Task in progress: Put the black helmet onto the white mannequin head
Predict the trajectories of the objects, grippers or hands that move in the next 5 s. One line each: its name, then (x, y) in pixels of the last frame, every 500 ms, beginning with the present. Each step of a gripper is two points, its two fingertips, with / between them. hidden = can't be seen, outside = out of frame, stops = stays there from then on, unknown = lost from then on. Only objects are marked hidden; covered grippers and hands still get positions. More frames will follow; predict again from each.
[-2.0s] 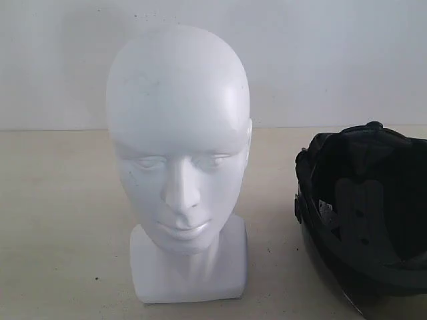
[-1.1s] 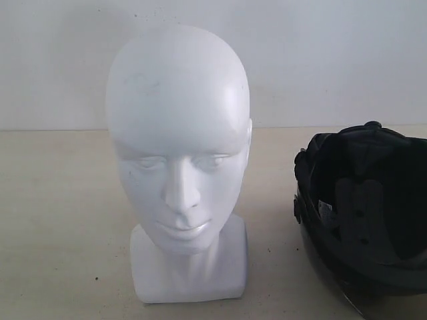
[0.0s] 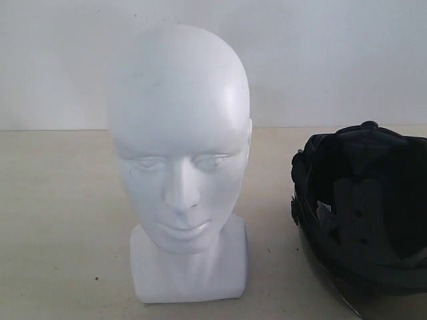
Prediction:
black helmet with tinted visor: (376, 214) (376, 214) (376, 214) (380, 216) (386, 211) (402, 177) (417, 143) (426, 30) hidden hidden (354, 0)
black right gripper: outside (337, 203)/(377, 210) (295, 197)/(347, 203) (298, 202)/(334, 206) (305, 198)/(328, 199) (331, 154)/(349, 153) (357, 110)/(370, 107) outside outside outside outside

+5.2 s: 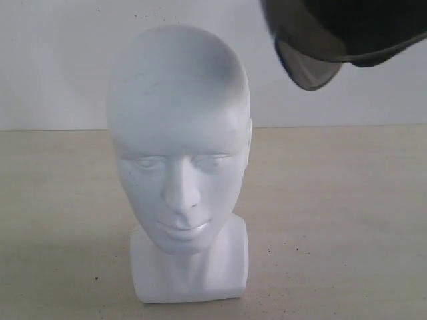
black helmet with tinted visor: (354, 0) (295, 0) (213, 0) (133, 0) (115, 0) (115, 0) (115, 0) (113, 0) (116, 5) (129, 29) (142, 52)
black right gripper: outside outside outside outside outside outside outside (190, 0)/(200, 0) (188, 2)/(198, 1) (212, 11)/(222, 6) (236, 20)/(246, 12)

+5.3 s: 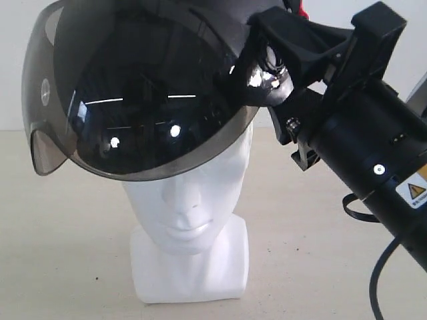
black helmet with tinted visor: (150, 67) (160, 107) (160, 107) (160, 107) (160, 107) (160, 107) (159, 107) (159, 107) (159, 107) stops
black right gripper: (250, 25)/(260, 15) (298, 83)/(312, 73) (326, 111)/(343, 103) (364, 97)/(383, 79) outside outside outside (263, 57)/(261, 34) (266, 59)/(263, 36) (268, 61)/(266, 39) (266, 74)/(263, 51)

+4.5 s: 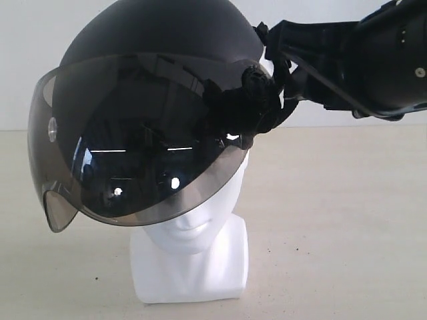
black helmet with tinted visor: (159, 107) (162, 109) (164, 111) (167, 112) (172, 111) (174, 111) (172, 110) (170, 110) (173, 111) (179, 112) (170, 112)
black right gripper: (268, 61)/(266, 39) (266, 74)/(263, 51) (263, 86)/(260, 64) (265, 91)/(262, 70) (273, 86)/(271, 65) (279, 81)/(276, 62) (279, 80)/(275, 62) (277, 81)/(273, 63) (283, 81)/(279, 64) (294, 81)/(291, 64) (319, 82)/(304, 50)

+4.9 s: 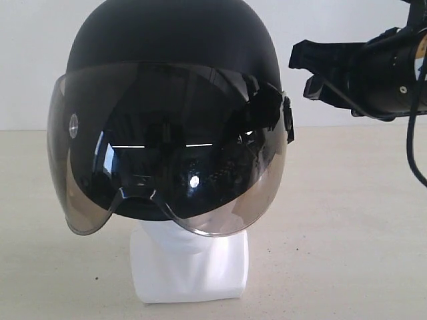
black helmet with tinted visor: (170, 112) (170, 112) (170, 112) (170, 112) (170, 112) (170, 112) (171, 112) (173, 113) (173, 117) (173, 120) (174, 122)
black right gripper: (306, 93)/(292, 63) (372, 35)/(350, 0) (390, 9)/(359, 8) outside outside outside outside (135, 16)/(149, 24) (124, 47)/(141, 58) (114, 78)/(133, 93) (120, 115)/(140, 132)

